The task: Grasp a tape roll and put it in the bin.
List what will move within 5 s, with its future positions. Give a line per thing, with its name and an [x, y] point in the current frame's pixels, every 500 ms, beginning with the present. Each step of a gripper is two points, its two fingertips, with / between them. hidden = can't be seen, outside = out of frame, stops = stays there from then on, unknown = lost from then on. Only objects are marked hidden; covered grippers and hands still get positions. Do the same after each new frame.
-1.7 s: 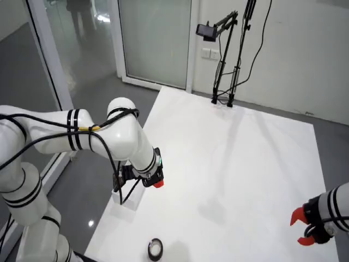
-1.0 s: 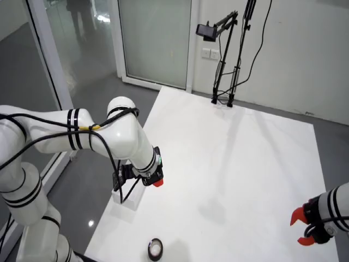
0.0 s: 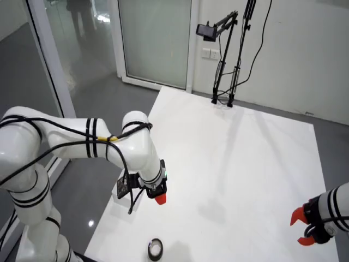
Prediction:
black tape roll: [155, 249] [155, 249] [155, 249] [155, 249] [155, 249] [155, 249] [155, 249] [155, 249] [155, 241] [154, 230] [145, 210]
gripper: [158, 186]/[160, 200] [158, 199]/[159, 217] [154, 211]/[155, 232] [153, 218]/[153, 240] [152, 221]/[153, 242] [153, 224]/[153, 245] [154, 228]/[155, 250] [155, 235]/[155, 247] [156, 240]/[156, 241] [155, 220]/[155, 221] [148, 196]/[148, 197]

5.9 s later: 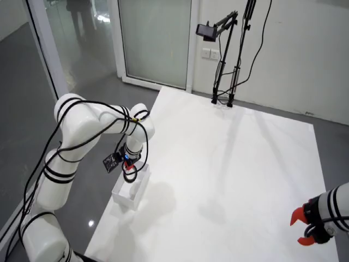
gripper: [130, 166]/[130, 166] [129, 168]/[129, 168] [135, 168]/[135, 169] [132, 165]/[139, 181] [133, 172]/[133, 172] [133, 152]/[133, 152] [146, 152]/[146, 152] [158, 175]/[158, 175] [159, 207]/[159, 207] [157, 216]/[157, 216] [158, 209]/[158, 210]

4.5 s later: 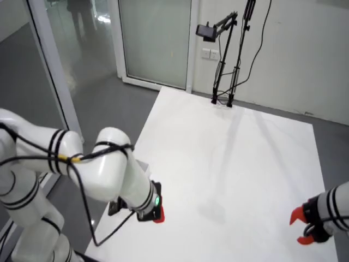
gripper: [157, 216]/[157, 216] [158, 209]/[158, 210] [158, 208]/[158, 208] [158, 205]/[158, 206] [157, 195]/[157, 195] [154, 180]/[154, 181] [155, 186]/[155, 186] [156, 191]/[156, 191] [155, 183]/[155, 183] [155, 183]/[155, 183] [156, 189]/[156, 189]

